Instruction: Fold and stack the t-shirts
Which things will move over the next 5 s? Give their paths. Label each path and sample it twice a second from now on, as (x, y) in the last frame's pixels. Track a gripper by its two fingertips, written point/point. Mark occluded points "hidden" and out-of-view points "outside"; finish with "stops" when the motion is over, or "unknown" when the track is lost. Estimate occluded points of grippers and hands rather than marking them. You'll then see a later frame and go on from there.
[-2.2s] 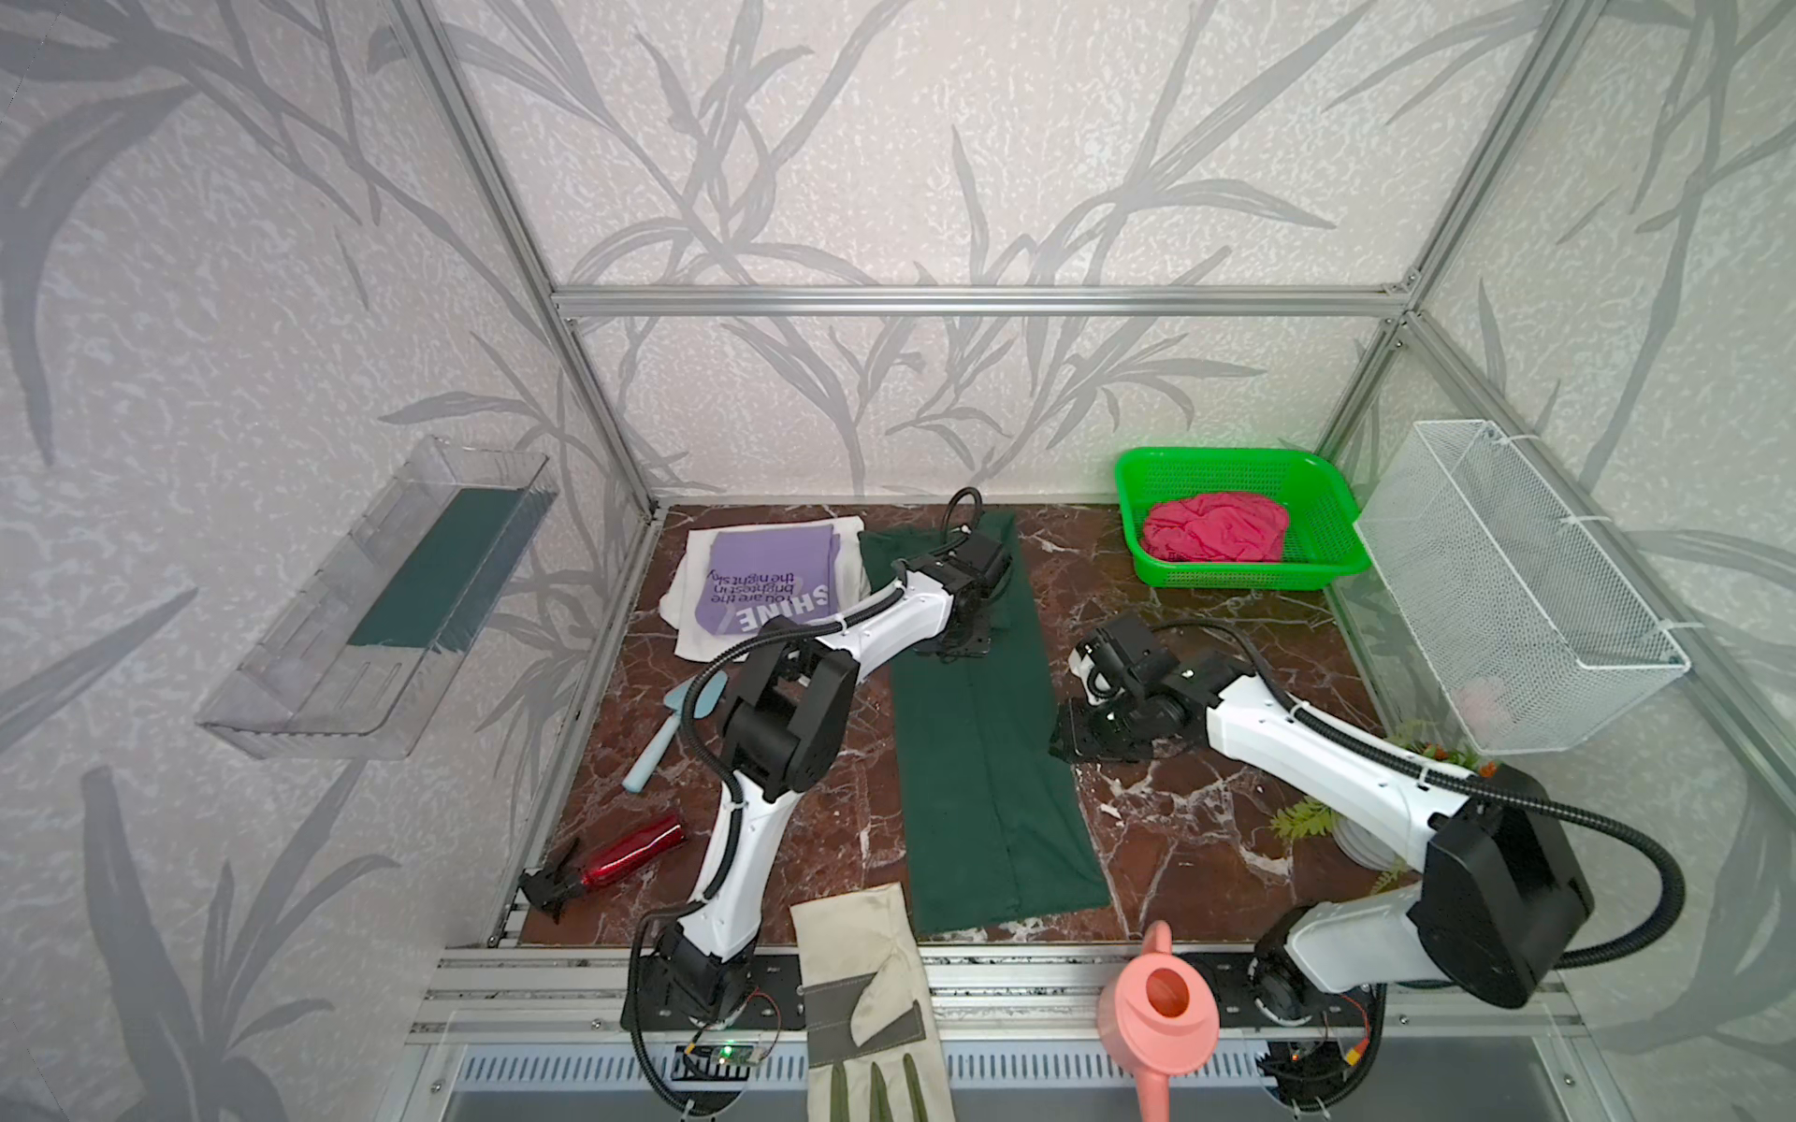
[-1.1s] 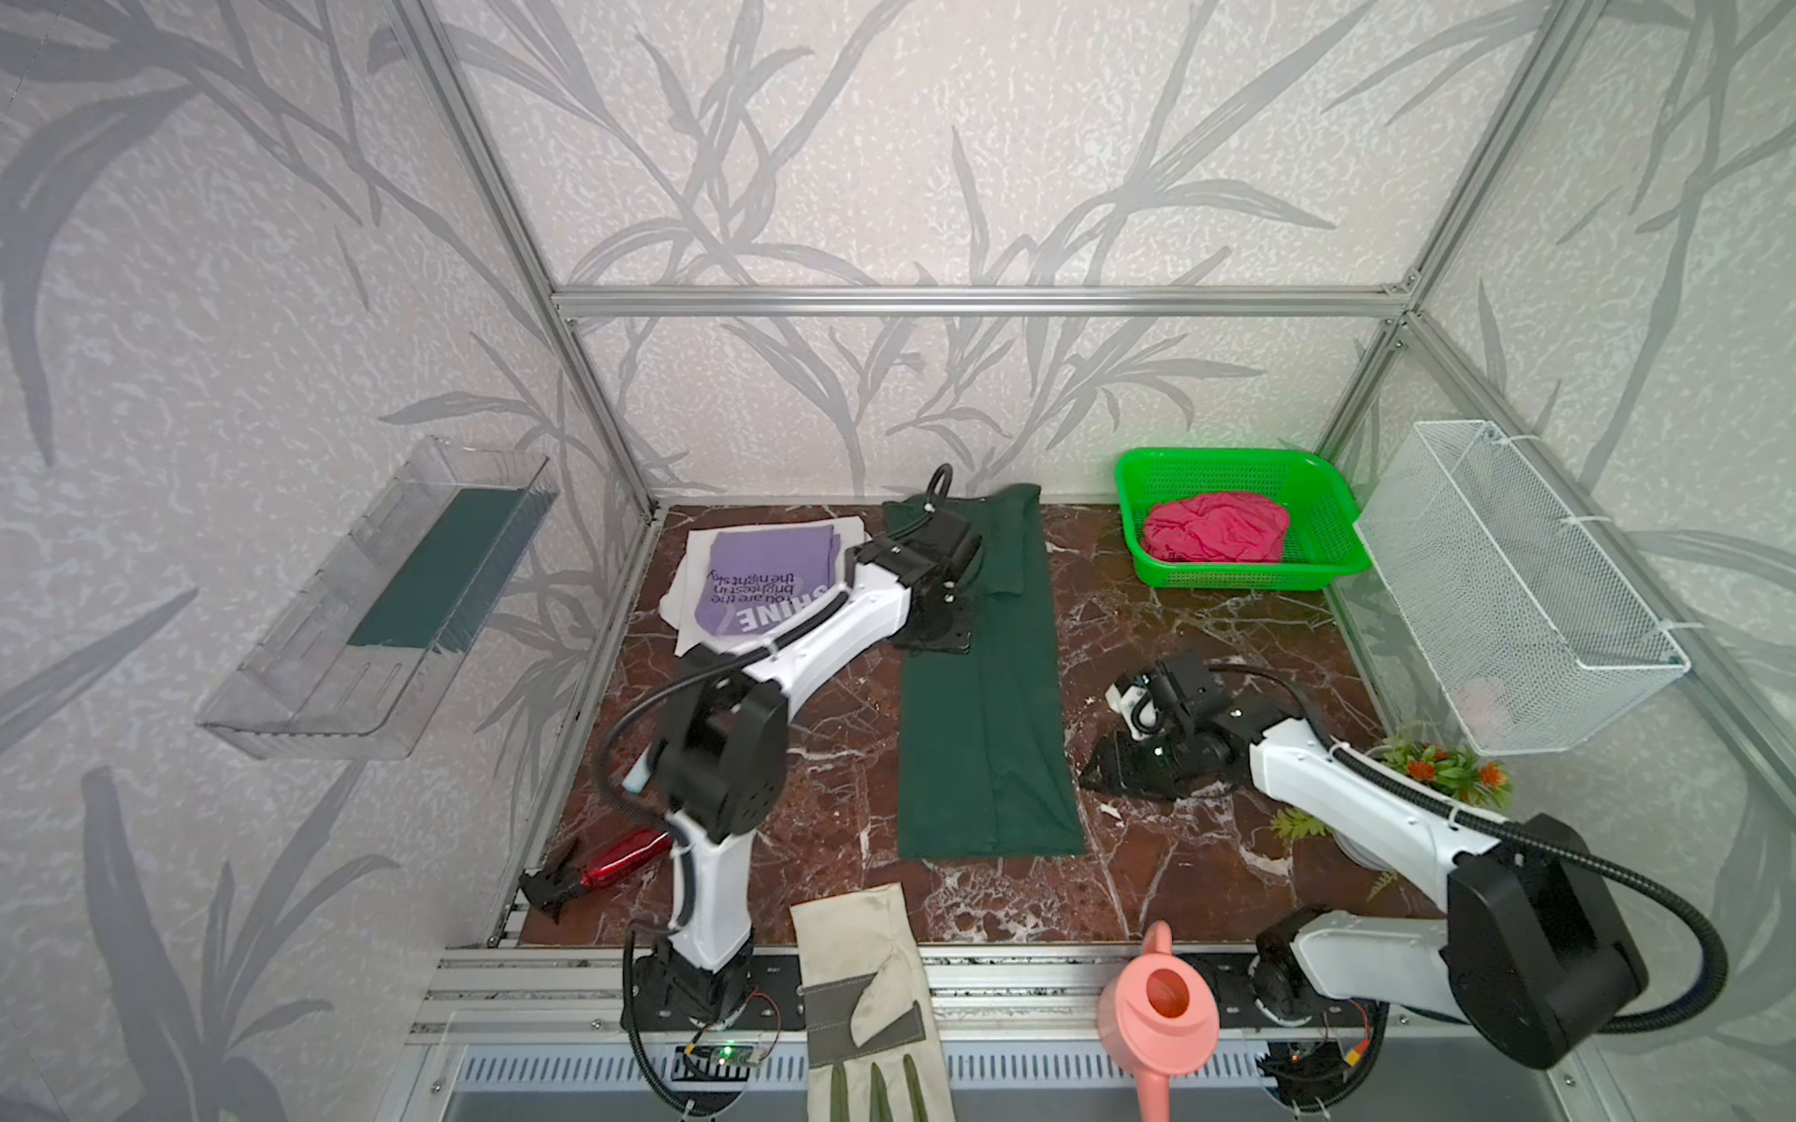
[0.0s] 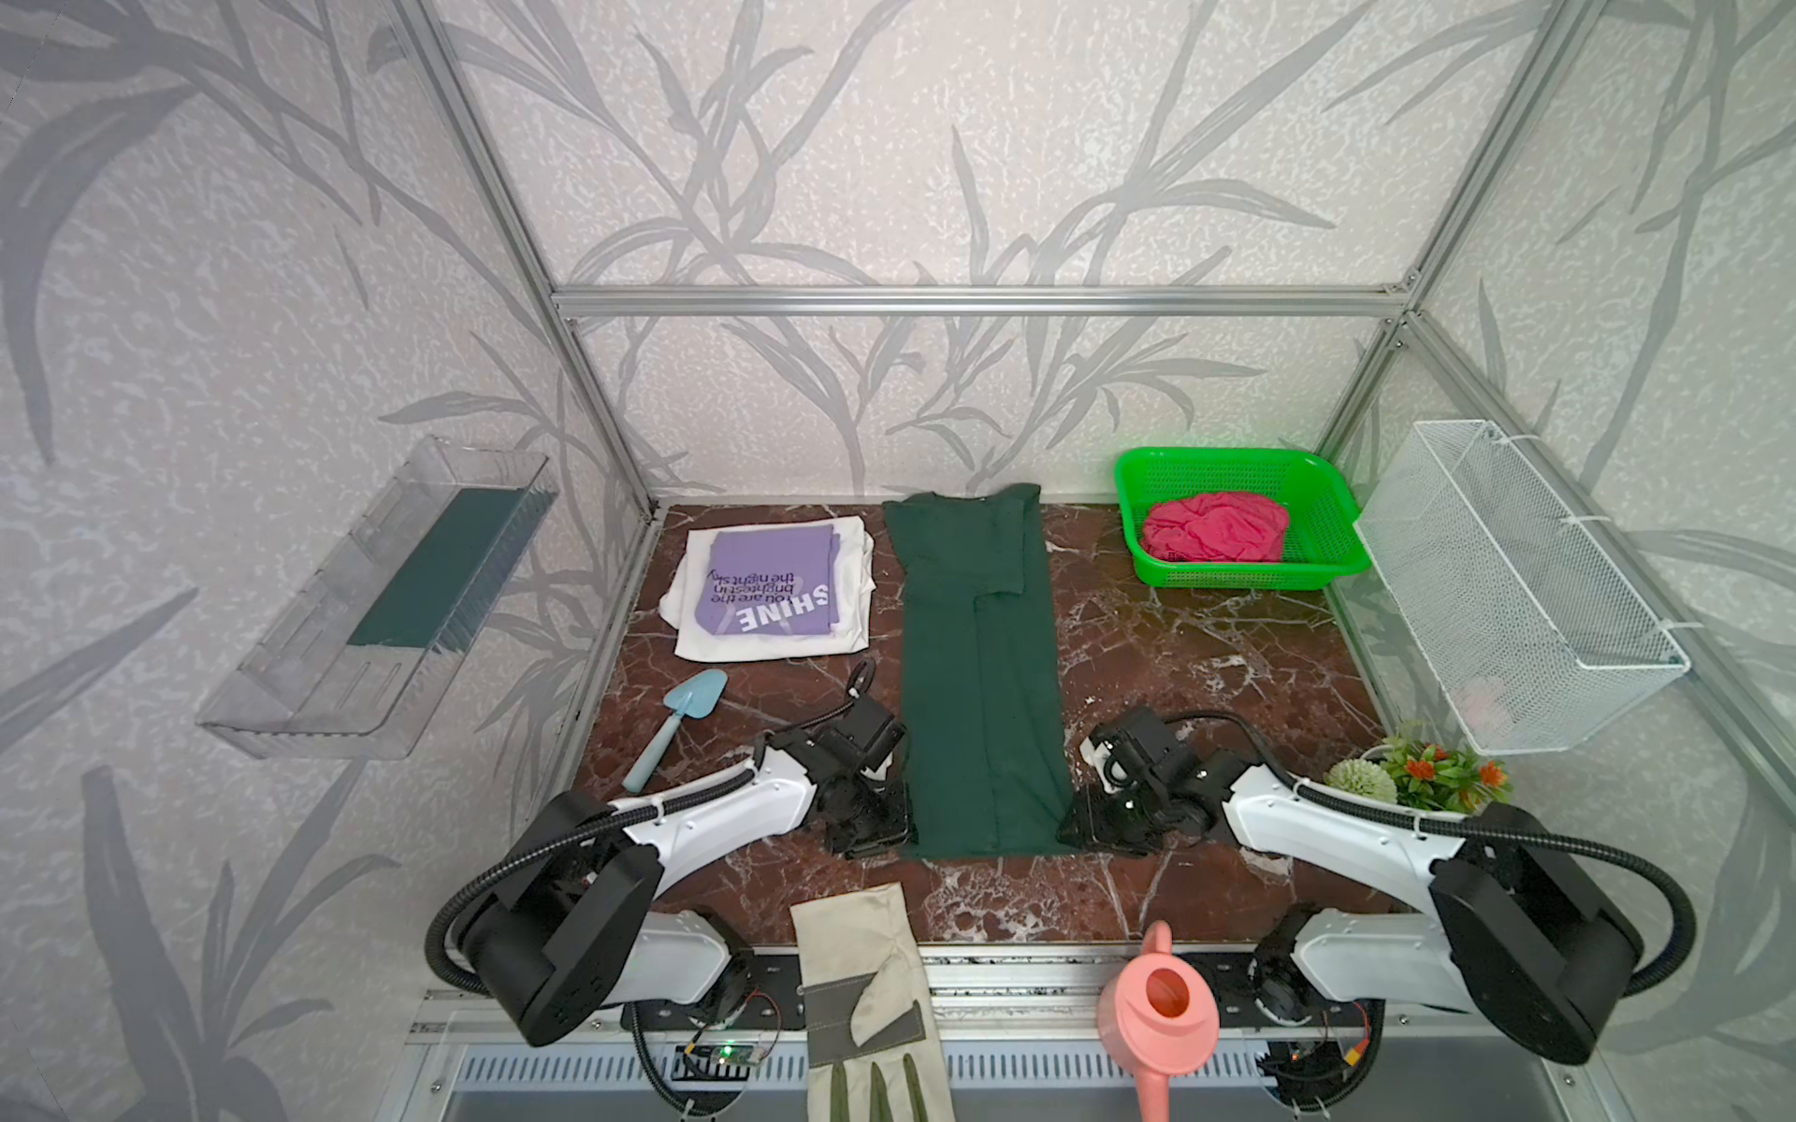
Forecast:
dark green t-shirt: (979, 676) (979, 676) (982, 685) (984, 698) (983, 682) (981, 655) (977, 635) stops
robot's left gripper: (891, 851)/(917, 843) (907, 857)/(909, 856) (906, 864)/(906, 864) (903, 877)/(903, 877) (907, 834)/(907, 834) (902, 765)/(903, 765) (893, 684)/(894, 684) (913, 636)/(914, 636) (909, 628)/(909, 628) (908, 619)/(924, 616) (952, 639)/(964, 637)
robot's right gripper: (1059, 838)/(1085, 843) (1066, 844)/(1077, 846) (1076, 845)/(1078, 845) (1096, 865)/(1098, 865) (1093, 831)/(1095, 831) (1088, 771)/(1090, 771) (1074, 694)/(1076, 694) (1073, 657)/(1075, 657) (1053, 645)/(1054, 646) (1041, 635)/(1060, 639) (1014, 690)/(1017, 691)

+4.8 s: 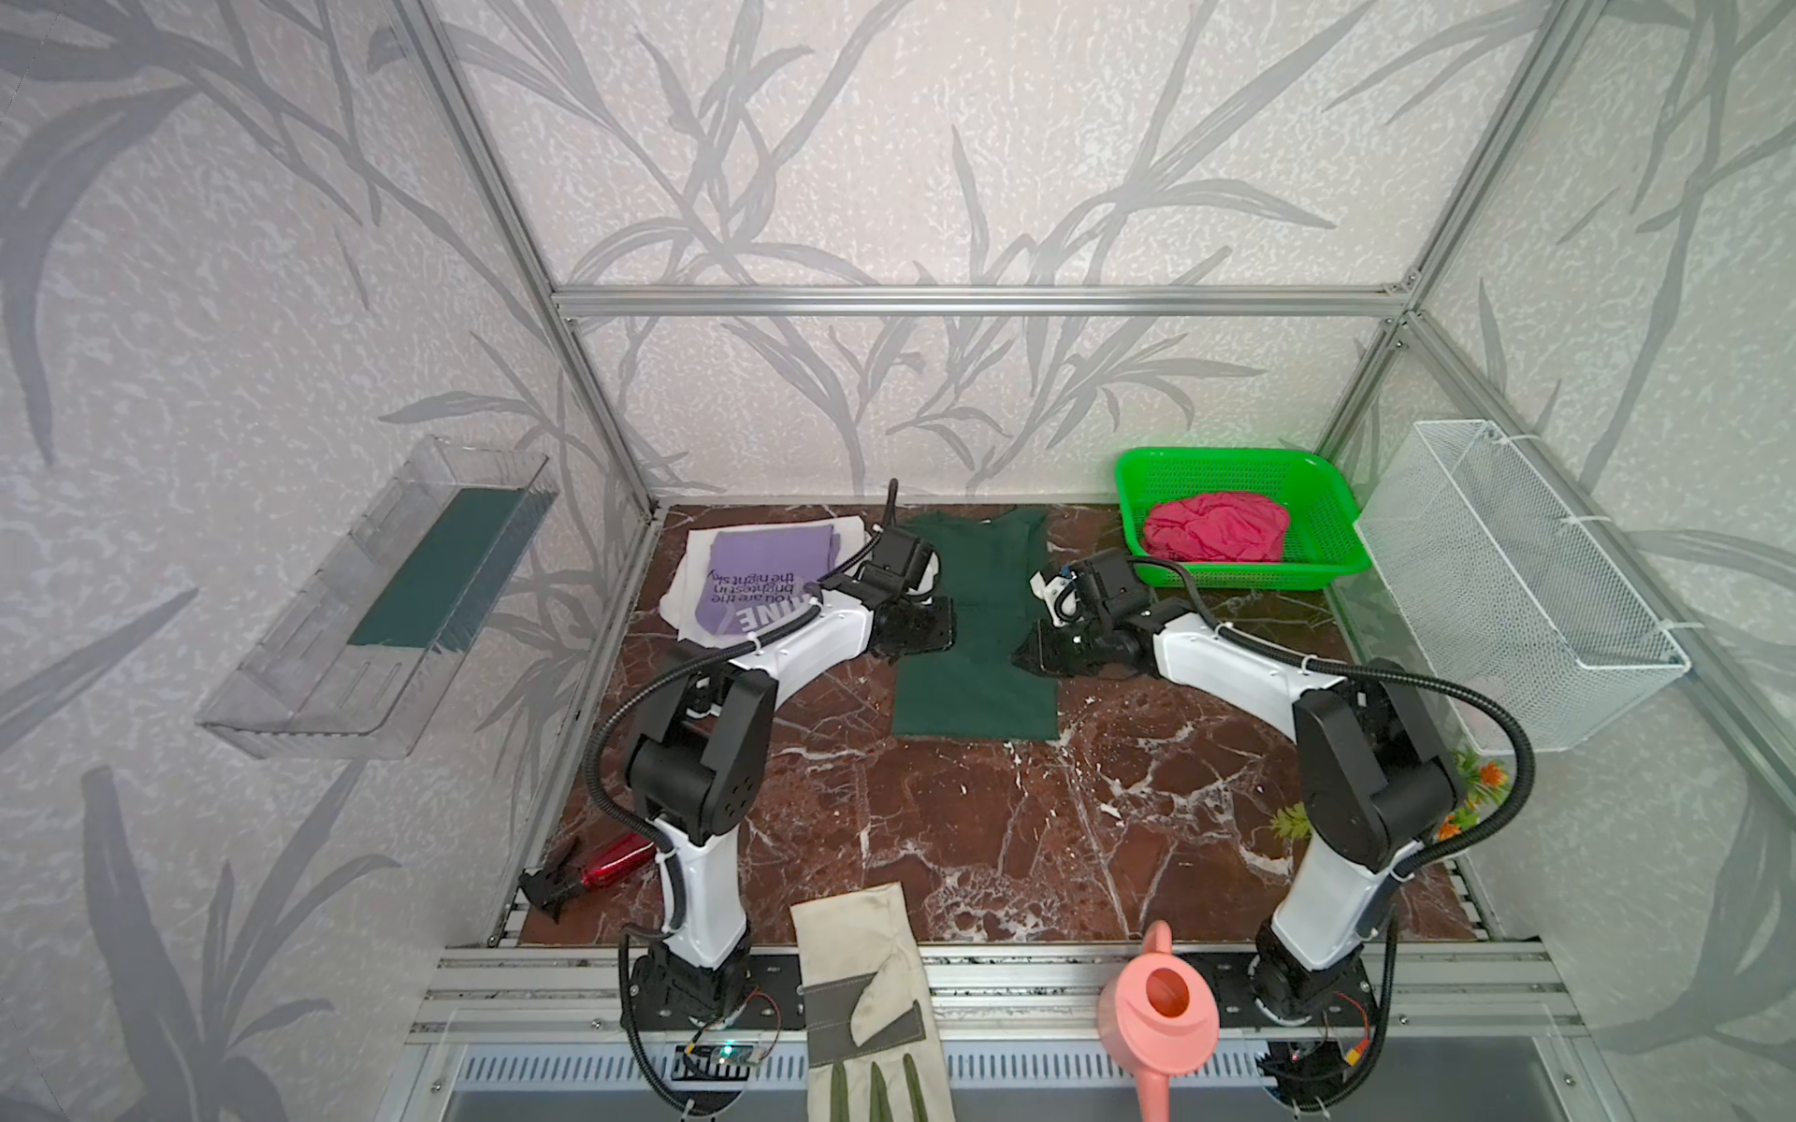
dark green t-shirt: (974, 626) (974, 626) (968, 682) (971, 704) stops
robot's left gripper: (940, 635)/(954, 634) (947, 627)/(956, 625) (932, 695)/(942, 692) (948, 700)/(960, 698) (971, 701)/(981, 700) (911, 700)/(921, 698) (885, 700)/(895, 697) (902, 722)/(912, 720) (889, 791)/(900, 788) (879, 783)/(890, 780) (910, 811)/(921, 809)
robot's right gripper: (1014, 659)/(1018, 660) (1021, 716)/(1024, 717) (1036, 784)/(1038, 784) (1030, 735)/(1034, 735) (1021, 715)/(1025, 716) (1029, 712)/(1033, 712) (1033, 713)/(1038, 714) (1048, 707)/(1055, 707) (1068, 748)/(1074, 748) (1080, 734)/(1086, 735) (1056, 784)/(1061, 785)

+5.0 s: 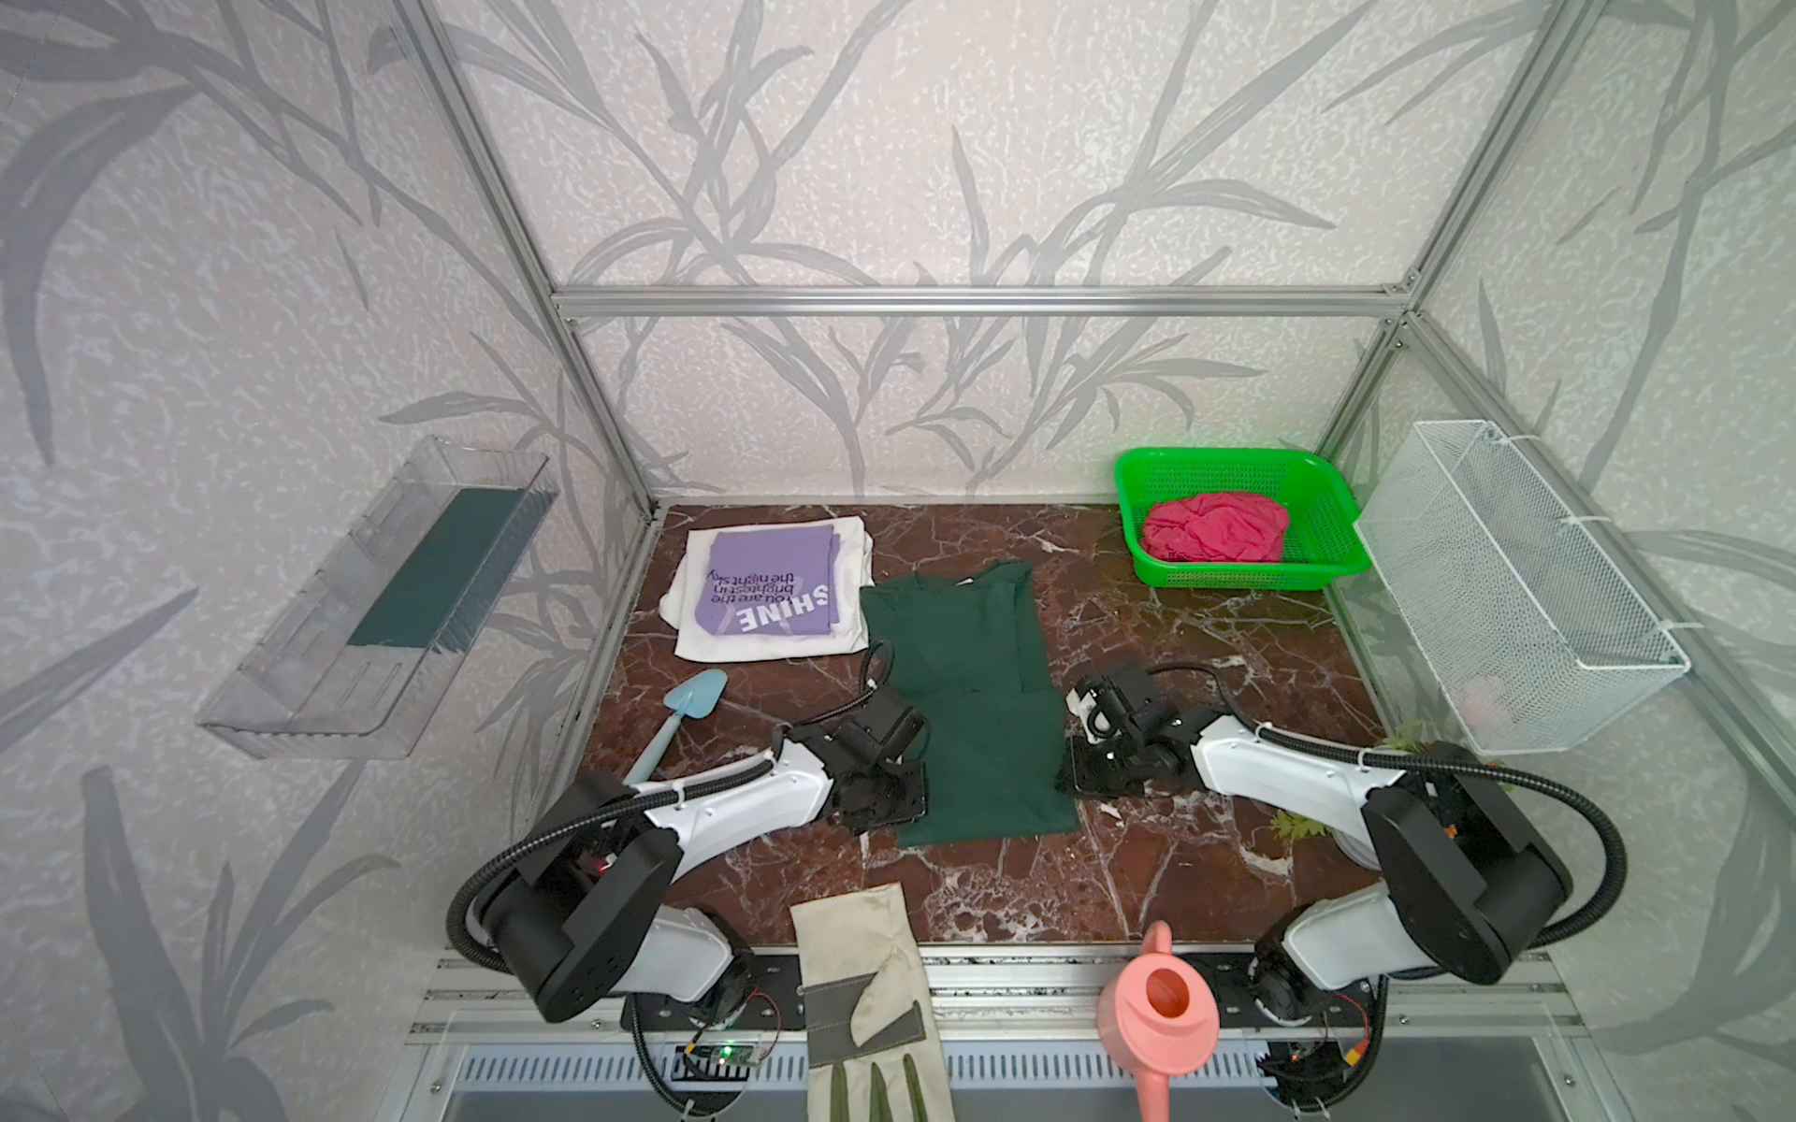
robot's left gripper: (910, 811)/(921, 809) (899, 816)/(909, 814) (922, 837)/(934, 836) (914, 842)/(925, 840) (904, 847)/(916, 845) (903, 847)/(915, 846) (902, 849)/(914, 847) (897, 854)/(909, 852) (890, 843)/(918, 838) (914, 847)/(942, 842) (937, 860)/(957, 858)
robot's right gripper: (1056, 784)/(1061, 785) (1085, 786)/(1091, 787) (1052, 821)/(1058, 821) (1057, 828)/(1063, 829) (1067, 827)/(1075, 827) (953, 835)/(959, 834) (969, 829)/(975, 829) (1002, 833)/(1008, 833) (1024, 794)/(1044, 795) (1085, 822)/(1107, 825) (1100, 825)/(1124, 829)

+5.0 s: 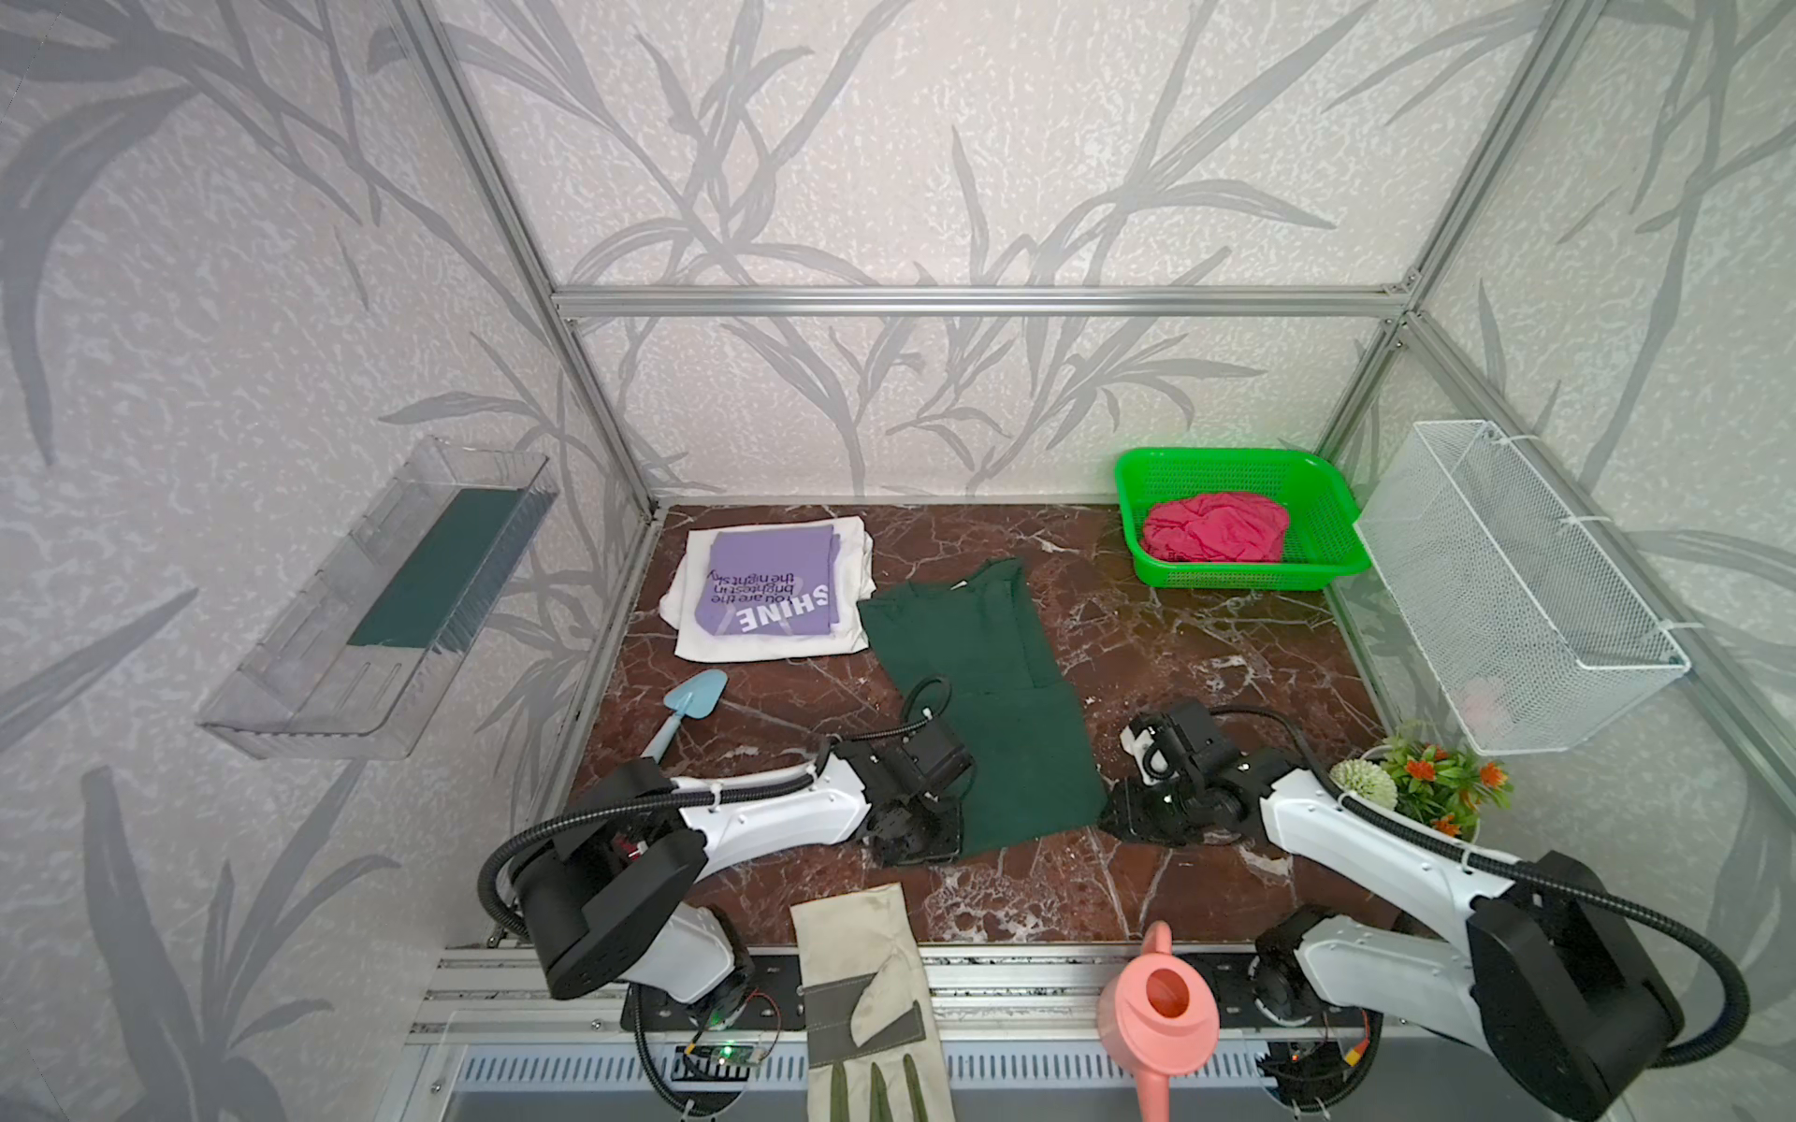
robot's left gripper: (937, 860)/(957, 858) (944, 858)/(945, 858) (937, 857)/(938, 857) (920, 860)/(920, 860) (913, 823)/(913, 823) (892, 728)/(893, 728) (894, 661)/(894, 661) (901, 635)/(910, 633) (917, 621)/(933, 617) (923, 635)/(935, 631) (915, 636)/(926, 633)
robot's right gripper: (1100, 825)/(1124, 829) (1096, 826)/(1120, 829) (1091, 820)/(1093, 820) (1096, 854)/(1098, 854) (1100, 808)/(1102, 808) (1078, 720)/(1080, 721) (1060, 662)/(1062, 663) (1037, 635)/(1054, 641) (1020, 618)/(1029, 621) (1023, 637)/(1031, 640) (1035, 629)/(1043, 631)

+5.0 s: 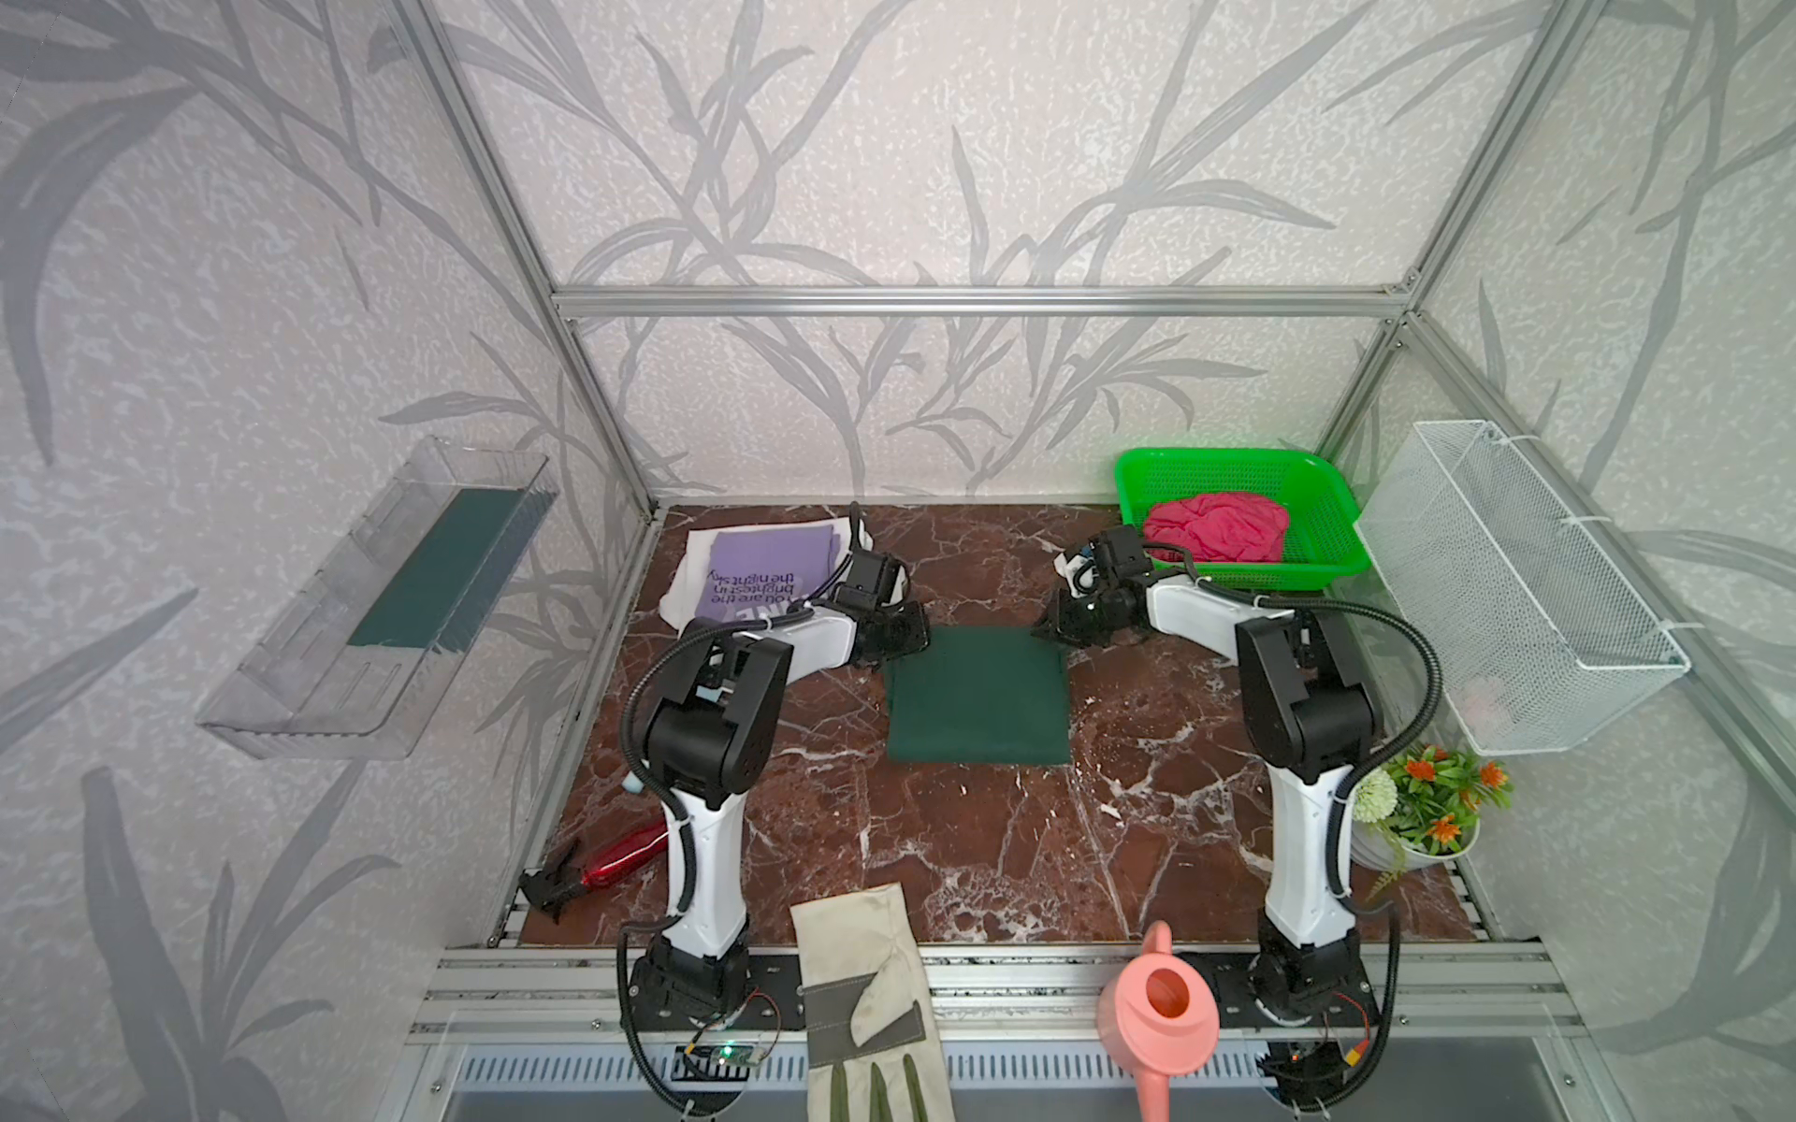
robot's left gripper: (917, 635)/(928, 632) (914, 674)/(924, 671) (896, 704)/(905, 702) (925, 723)/(935, 722) (901, 749)/(911, 747) (919, 738)/(930, 736) (911, 762)/(920, 759) (902, 763)/(910, 761) (888, 706)/(900, 702) (899, 638)/(908, 635) (886, 641)/(896, 637)
robot's right gripper: (1032, 630)/(1041, 633) (1027, 671)/(1036, 673) (1055, 693)/(1064, 696) (1036, 721)/(1045, 724) (1071, 751)/(1082, 755) (978, 734)/(988, 735) (976, 753)/(984, 755) (1036, 761)/(1045, 765) (1043, 680)/(1053, 683) (1010, 639)/(1019, 642) (1023, 635)/(1031, 639)

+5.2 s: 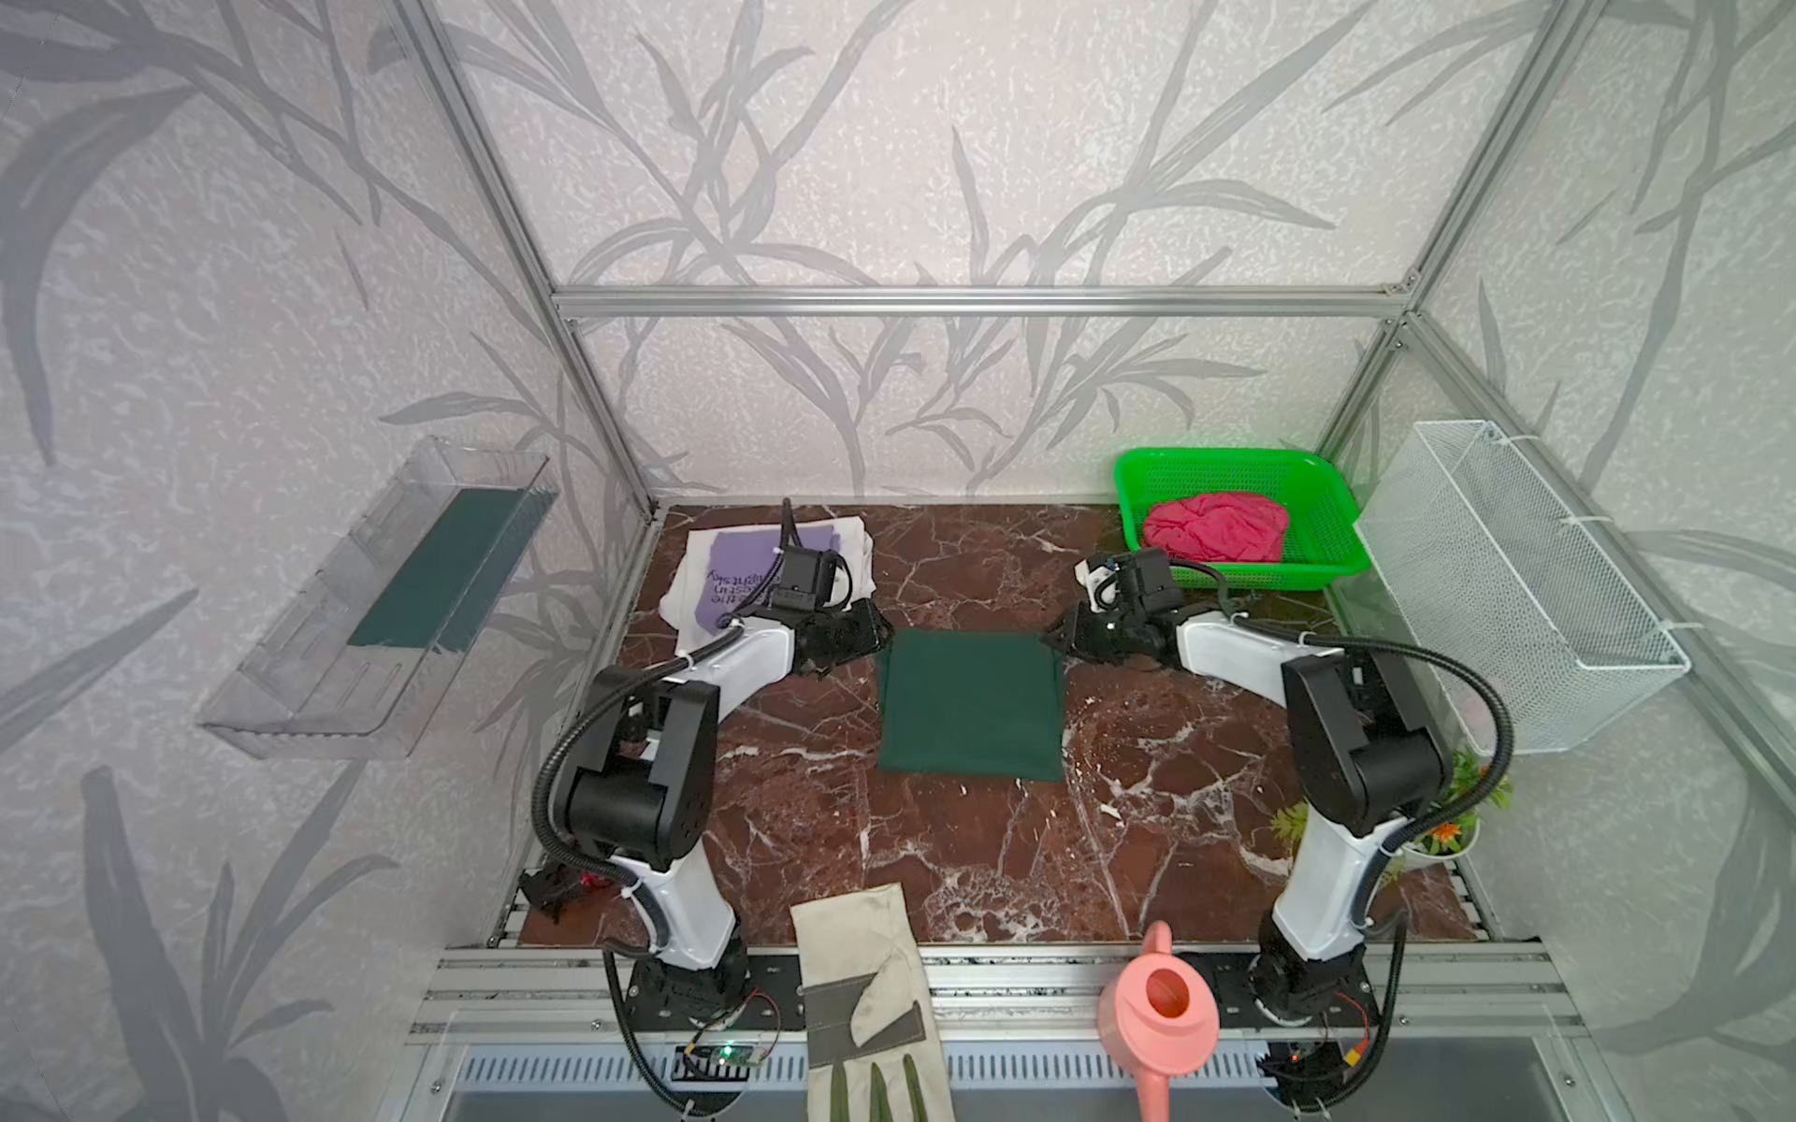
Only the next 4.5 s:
dark green t-shirt: (971, 704) (971, 704) (971, 704) (971, 704) (971, 704) (971, 704) (966, 702) (920, 656) (892, 625) (870, 599)
robot's left gripper: (874, 639)/(893, 631) (865, 704)/(896, 691) (873, 700)/(903, 687) (878, 694)/(907, 682) (892, 689)/(915, 678) (904, 687)/(921, 678) (906, 683)/(908, 682) (886, 608)/(889, 607) (874, 549)/(879, 550) (848, 526)/(853, 527)
robot's right gripper: (1039, 636)/(1050, 640) (1041, 709)/(1056, 714) (1046, 712)/(1062, 716) (1031, 674)/(1046, 678) (1031, 699)/(1046, 703) (1031, 699)/(1046, 703) (1028, 679)/(1062, 687) (1018, 699)/(1063, 685) (1016, 734)/(1061, 715) (1018, 736)/(1064, 719)

